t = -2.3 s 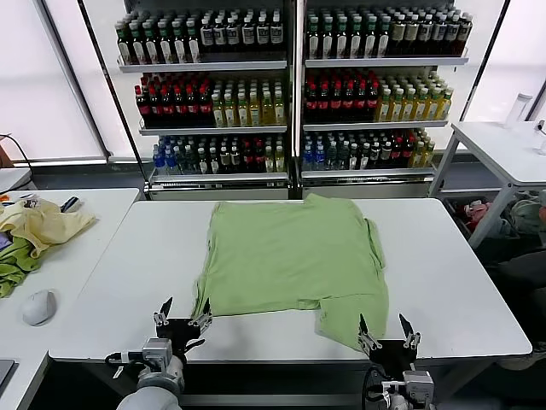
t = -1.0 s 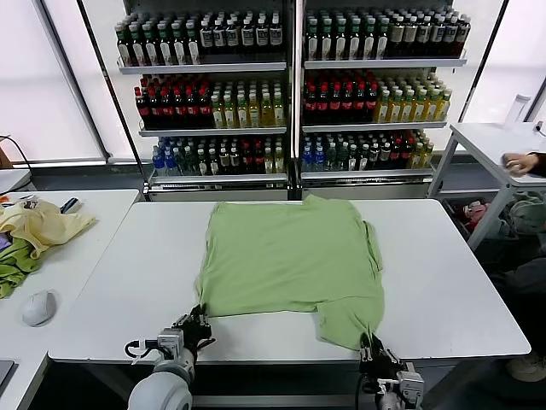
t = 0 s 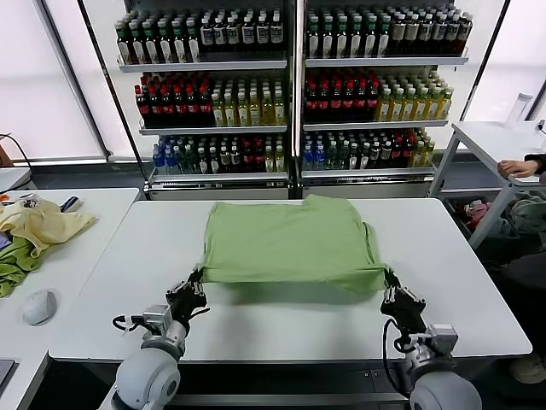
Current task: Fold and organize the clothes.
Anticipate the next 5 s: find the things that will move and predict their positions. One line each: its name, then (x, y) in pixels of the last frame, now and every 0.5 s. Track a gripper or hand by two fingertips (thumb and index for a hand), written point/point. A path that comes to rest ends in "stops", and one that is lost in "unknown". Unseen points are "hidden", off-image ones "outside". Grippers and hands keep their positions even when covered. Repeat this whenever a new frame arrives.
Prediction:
green shirt: (293, 246) (289, 242) (289, 242) (289, 242) (289, 242) (289, 242) (289, 251) (290, 267) (290, 284) stops
grey handheld controller: hidden (543, 161) (543, 165) (539, 170) (537, 173) (540, 174) hidden hidden hidden hidden hidden
human hand on the left: (514, 176)/(502, 175) (514, 176)/(503, 175) (518, 179)/(508, 179) (519, 180)/(510, 180) (520, 182)/(511, 181) (521, 183)/(513, 182) (523, 183)/(513, 183) (523, 184)/(513, 185) (524, 185)/(513, 186) (524, 186)/(514, 187) outside
robot's left gripper: (202, 268)/(204, 268) (213, 253)/(215, 253) (212, 253)/(219, 253) (193, 260)/(219, 262) (194, 264)/(221, 266) (206, 265)/(215, 266) (208, 268)/(210, 269) (206, 288)/(208, 288) (191, 318)/(200, 319) (163, 293)/(194, 297) (180, 255)/(212, 258)
robot's right gripper: (380, 258)/(378, 258) (366, 242)/(364, 242) (363, 247)/(352, 248) (387, 264)/(358, 266) (385, 277)/(359, 276) (369, 279)/(361, 279) (372, 285)/(369, 285) (380, 305)/(376, 305) (393, 309)/(374, 311) (390, 269)/(355, 273) (367, 231)/(338, 233)

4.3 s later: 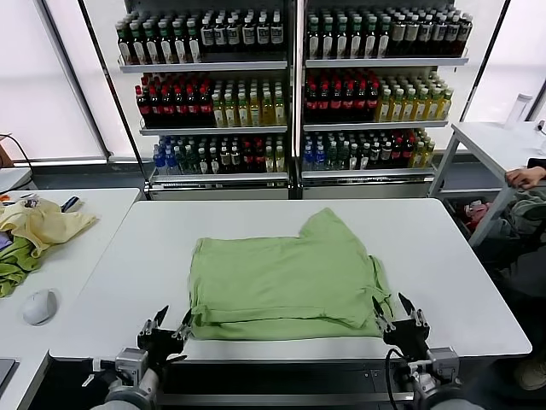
green shirt: (290, 284) (290, 284) (290, 284) (290, 284) (290, 284) (289, 284) (289, 284) (289, 283) (290, 290) (290, 299) (289, 301)
grey handheld controller: hidden hidden (514, 156) (512, 161) (514, 165) (525, 156) (540, 141) (544, 144) (544, 159) (544, 168) hidden
human hand on the right: outside outside (529, 142)/(496, 167) (528, 147)/(496, 173) (529, 151)/(499, 180) (535, 143)/(508, 173) (544, 131)/(521, 161) outside outside outside outside
robot's left gripper: (167, 307)/(191, 310) (174, 267)/(207, 271) (188, 239)/(217, 241) (187, 238)/(216, 240) (191, 245)/(212, 246) (205, 249)/(208, 249) (203, 236)/(205, 236) (203, 233)/(205, 233) (202, 249)/(204, 249) (205, 272)/(207, 272) (194, 271)/(208, 274)
robot's right gripper: (396, 284)/(363, 288) (373, 242)/(342, 244) (359, 218)/(332, 219) (352, 217)/(326, 217) (341, 228)/(320, 227) (331, 232)/(325, 232) (333, 219)/(331, 219) (345, 217)/(343, 218) (360, 240)/(358, 241) (368, 266)/(365, 267) (377, 275)/(359, 277)

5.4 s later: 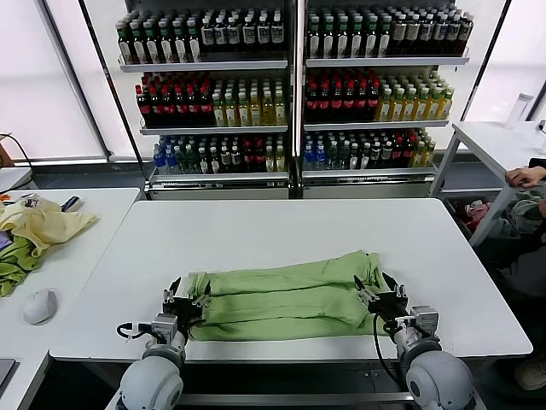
green shirt: (289, 301) (289, 301) (281, 298) (247, 292) (207, 284) (234, 288) (241, 290) (241, 291) (241, 291) (242, 291) (246, 290)
grey handheld controller: hidden (544, 206) (533, 194) hidden hidden hidden hidden hidden (534, 188) (534, 189) (530, 183)
human hand on the right: outside outside (543, 191)/(515, 211) outside outside outside outside outside (544, 188)/(520, 203) (543, 189)/(525, 207) (535, 184)/(526, 204)
robot's left gripper: (181, 280)/(209, 283) (183, 297)/(213, 297) (192, 297)/(203, 296) (150, 280)/(153, 280) (138, 240)/(140, 240) (217, 248)/(220, 248) (263, 259)/(271, 258) (239, 259)/(265, 256) (191, 271)/(221, 268) (191, 285)/(220, 282) (210, 283)/(223, 278)
robot's right gripper: (383, 279)/(351, 282) (384, 278)/(351, 282) (383, 276)/(350, 280) (382, 271)/(349, 274) (382, 271)/(348, 275) (384, 272)/(350, 275) (383, 270)/(350, 273) stops

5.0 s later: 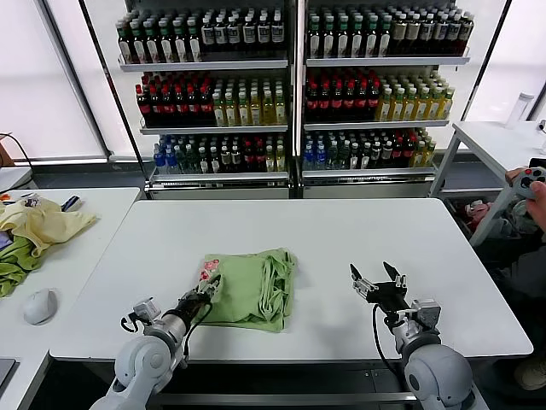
green shirt: (246, 290) (246, 288) (229, 283) (160, 266) (134, 251) (173, 257) (213, 262) (236, 266) (236, 266) (250, 261) (281, 255)
grey handheld controller: (530, 183) (529, 182) (529, 161) (538, 96) hidden hidden hidden hidden hidden hidden hidden
human hand on the right: (535, 184)/(526, 204) (527, 191)/(526, 204) (528, 171)/(524, 187) (544, 102)/(522, 126) outside outside outside outside outside outside outside
robot's left gripper: (210, 283)/(223, 278) (213, 270)/(216, 266) (207, 263)/(208, 262) (125, 232)/(126, 230) (162, 230)/(164, 230) (259, 252)/(263, 252) (275, 231)/(296, 235) (195, 230)/(228, 230) (160, 237)/(195, 235) (155, 239)/(190, 237) (160, 239)/(195, 238)
robot's right gripper: (383, 267)/(350, 270) (384, 267)/(351, 269) (386, 265)/(353, 267) (387, 262)/(353, 263) (392, 262)/(358, 263) (400, 257)/(366, 257) (387, 252)/(354, 252) (319, 250)/(288, 250) (287, 259)/(264, 260) (282, 256)/(277, 256) (326, 244)/(320, 245)

